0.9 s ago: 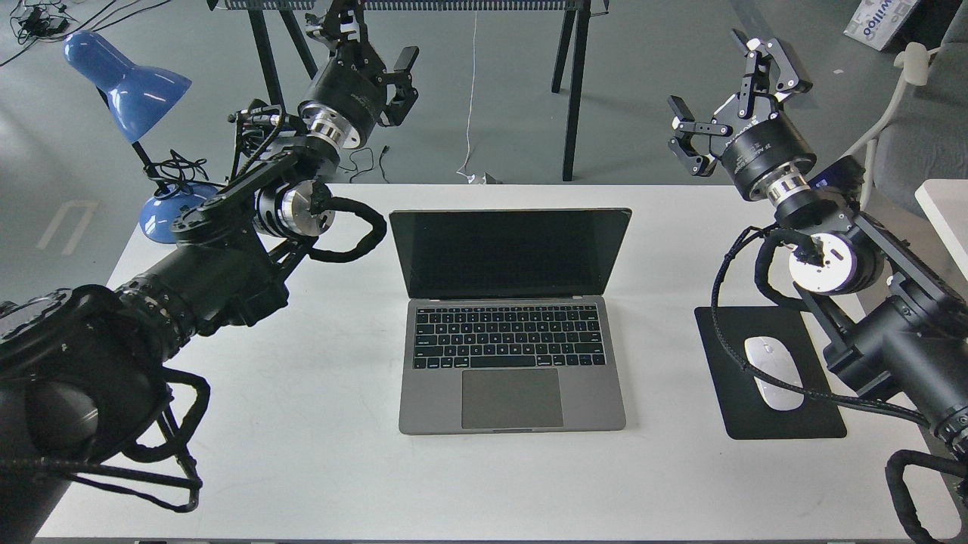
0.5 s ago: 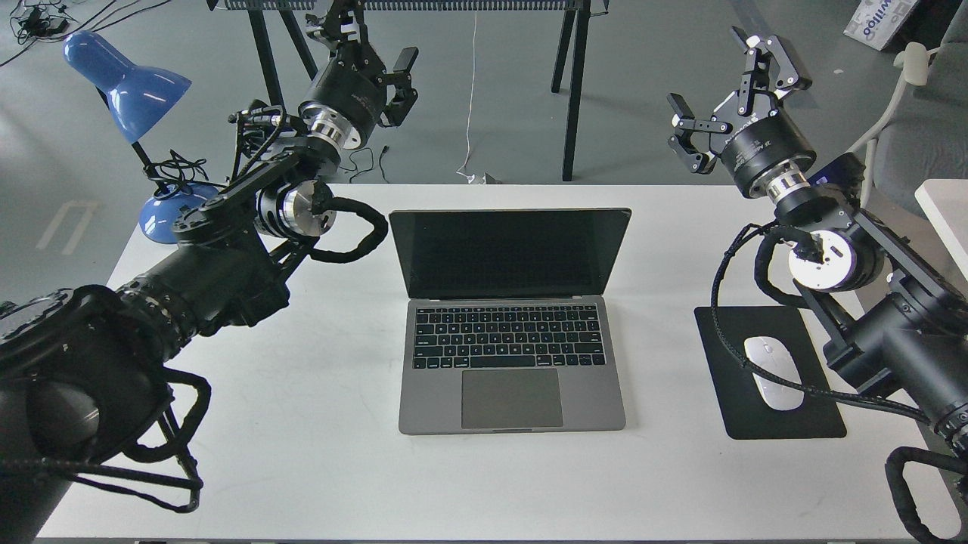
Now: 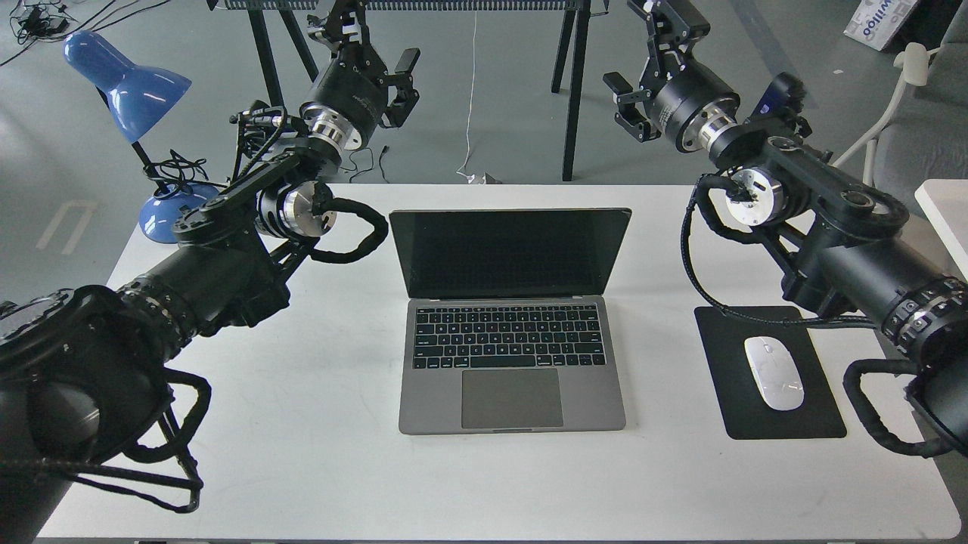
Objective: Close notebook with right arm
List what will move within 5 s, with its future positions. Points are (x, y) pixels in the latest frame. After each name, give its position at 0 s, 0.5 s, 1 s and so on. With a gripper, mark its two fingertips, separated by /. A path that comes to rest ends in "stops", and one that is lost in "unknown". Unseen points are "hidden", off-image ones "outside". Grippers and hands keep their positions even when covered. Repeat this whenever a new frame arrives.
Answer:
grey laptop: (511, 320) (511, 320) (511, 323) (511, 342) (511, 362) stops
robot's right gripper: (625, 1)/(604, 71) (543, 72)/(549, 131) (496, 108)/(510, 164) (489, 156)/(505, 209) (485, 244)/(507, 292) (497, 294)/(519, 339) (507, 316)/(531, 359) (572, 120)/(571, 180) (781, 16)/(729, 91) (821, 4)/(747, 71) (760, 21)/(691, 80)

